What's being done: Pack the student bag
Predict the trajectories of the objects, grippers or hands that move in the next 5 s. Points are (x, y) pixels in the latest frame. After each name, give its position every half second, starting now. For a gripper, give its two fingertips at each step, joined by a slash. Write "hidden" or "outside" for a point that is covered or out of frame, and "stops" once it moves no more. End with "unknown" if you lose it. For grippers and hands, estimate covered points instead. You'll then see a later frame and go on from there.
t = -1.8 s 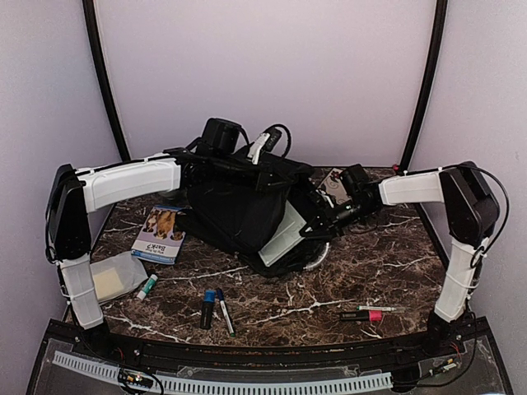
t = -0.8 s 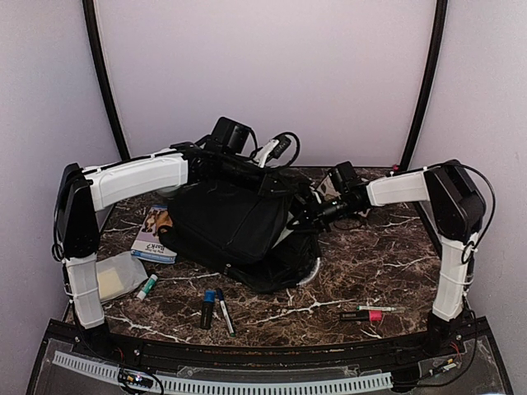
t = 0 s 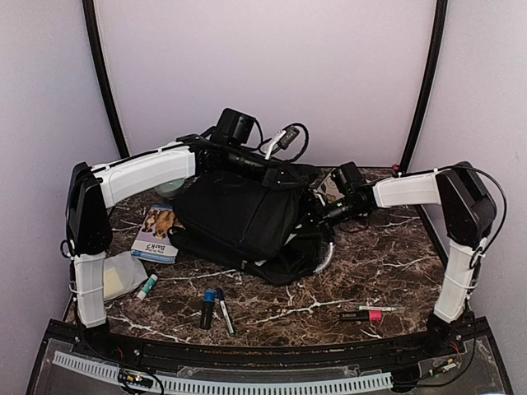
black backpack: (250, 221) (257, 227) (264, 236) (271, 245) (269, 246) (264, 245) stops
grey notebook: (261, 220) (265, 222) hidden hidden (271, 252) (268, 251) hidden hidden hidden hidden hidden
robot's left gripper: (303, 185)/(303, 185) (305, 193)/(305, 193) (308, 196)/(308, 196) (330, 227)/(330, 227) (319, 234)/(319, 234) (301, 220)/(301, 220) (302, 221)/(302, 221) (306, 222)/(306, 222) (307, 222)/(307, 222) (299, 225)/(299, 225) (300, 225)/(300, 225)
robot's right gripper: (291, 231)/(293, 234) (290, 223)/(299, 232) (324, 236)/(331, 235) (336, 286)/(331, 267) (329, 305)/(320, 285) (298, 287)/(290, 267) (290, 273)/(284, 261) (278, 246)/(274, 238) (291, 261)/(284, 242) (342, 267)/(339, 245) (327, 238)/(331, 207)

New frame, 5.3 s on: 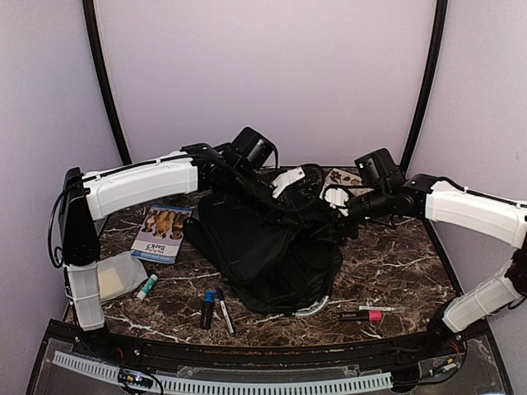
book with dogs on the cover: (162, 234) (162, 234) (162, 234) (162, 234) (164, 233) (169, 230) (172, 227) (164, 222) (156, 221) (152, 228) (161, 248)
green and white glue stick: (147, 286) (147, 286) (147, 286) (147, 286) (148, 287) (148, 287) (149, 288) (149, 288) (149, 288) (149, 288) (151, 316)
robot's left gripper: (300, 224)/(300, 224) (253, 205)/(261, 216) (143, 196)/(155, 193) (133, 224)/(141, 221) (133, 235)/(144, 230) (144, 243)/(149, 239) (151, 228)/(151, 228) (145, 209)/(145, 209) (139, 203)/(139, 203) (141, 197)/(141, 197) (135, 208)/(143, 201)
robot's right gripper: (313, 237)/(316, 210) (317, 244)/(318, 233) (333, 254)/(330, 227) (235, 242)/(240, 224) (180, 246)/(190, 237) (175, 247)/(184, 242) (177, 248)/(186, 243) (183, 243)/(192, 239) (189, 230)/(198, 234) (182, 230)/(192, 242) (175, 244)/(184, 258)

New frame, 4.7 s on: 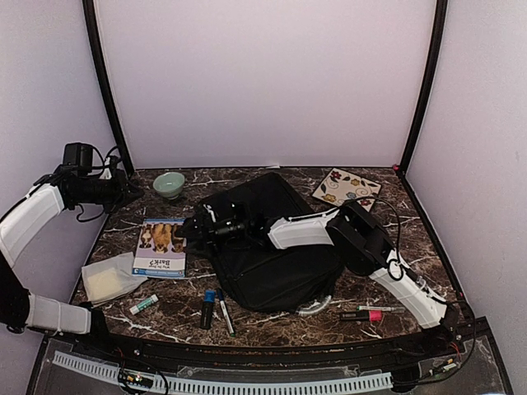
book with dogs on the cover: (161, 248) (161, 248) (161, 248) (168, 246) (172, 240) (178, 239) (165, 211) (157, 184) (214, 178) (273, 175) (282, 174)
green and white glue stick: (144, 304) (157, 327) (169, 344) (178, 355) stops
robot's left gripper: (143, 193)/(143, 193) (133, 235)/(144, 227) (133, 244)/(145, 234) (147, 246)/(151, 240) (149, 228)/(149, 228) (157, 233)/(160, 228) (155, 226)/(156, 225) (141, 175)/(141, 174) (211, 162)/(212, 162) (253, 167)/(253, 167) (258, 169)/(259, 169)
robot's right gripper: (176, 237)/(185, 253) (176, 246)/(185, 259) (177, 247)/(185, 259) (178, 247)/(186, 259) (179, 247)/(187, 259) (180, 247)/(187, 259) (180, 247)/(188, 258) (198, 202)/(211, 210) (281, 169)/(295, 167) (302, 186)/(308, 187) (302, 180)/(302, 182)

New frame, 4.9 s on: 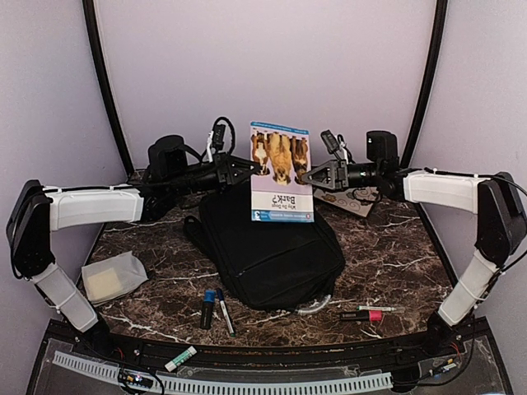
black backpack: (268, 243) (268, 243) (268, 243) (268, 243) (268, 242) (268, 242) (266, 229) (260, 216) (254, 212) (251, 211) (249, 214)
book with dogs on the cover: (282, 173) (282, 182) (337, 174) (378, 170) (384, 170) (385, 166) (383, 166) (363, 198) (335, 236) (309, 248) (281, 248)
robot's left gripper: (259, 168)/(259, 168) (254, 182)/(259, 178) (266, 223)/(278, 228) (303, 271)/(314, 289) (299, 275)/(309, 294) (296, 275)/(305, 290) (296, 258)/(296, 258) (297, 201)/(297, 201) (284, 185)/(284, 185) (271, 177)/(271, 177) (264, 186)/(265, 187)
robot's right gripper: (302, 179)/(302, 181) (303, 185)/(304, 185) (363, 174)/(364, 174) (397, 177)/(398, 178) (401, 177)/(402, 177) (401, 177)/(401, 177) (403, 163)/(404, 163) (383, 206)/(383, 206) (358, 235)/(358, 235) (333, 248)/(333, 248) (294, 253)/(294, 254)

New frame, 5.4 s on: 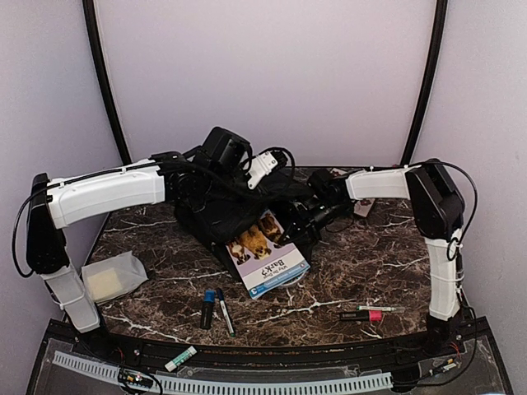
black backpack: (249, 217) (250, 221) (256, 221) (264, 225) (267, 227) (267, 227) (266, 227) (265, 227) stops
book with dogs on the cover: (262, 249) (251, 234) (256, 230) (260, 235) (264, 241) (266, 244) (265, 244) (263, 240) (257, 223) (255, 221) hidden
robot's right gripper: (280, 244)/(280, 245) (267, 234)/(268, 235) (267, 227)/(276, 236) (285, 240)/(295, 244) (290, 266)/(293, 263) (294, 285)/(297, 275) (284, 282)/(286, 265) (283, 278)/(285, 262) (278, 250)/(282, 237) (273, 256)/(276, 241) (268, 237)/(270, 230)

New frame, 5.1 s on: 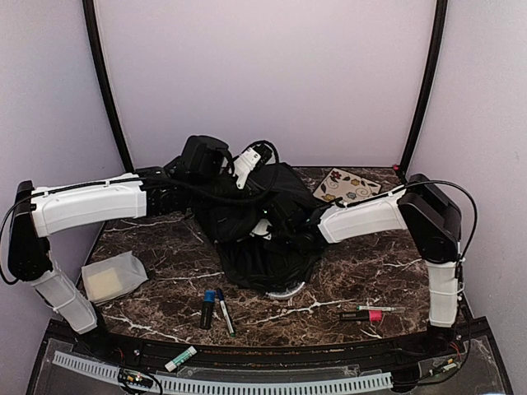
sandwich in a translucent bag: (113, 277) (113, 277) (113, 277) (113, 277) (113, 277) (113, 277) (113, 277) (113, 277) (143, 263) (169, 251) (180, 246)
robot's left gripper: (267, 195)/(267, 196) (267, 196)/(267, 196) (267, 203)/(267, 203) (271, 214)/(271, 214) (271, 224)/(274, 228) (183, 203)/(204, 206) (126, 237)/(145, 239) (124, 254)/(137, 258) (150, 252)/(150, 252) (155, 227)/(174, 227) (148, 253)/(165, 239)
robot's right gripper: (268, 234)/(271, 227) (269, 251)/(273, 238) (284, 278)/(285, 262) (302, 297)/(300, 281) (295, 268)/(298, 253) (291, 255)/(296, 240) (288, 259)/(293, 243) (288, 260)/(292, 245) stops

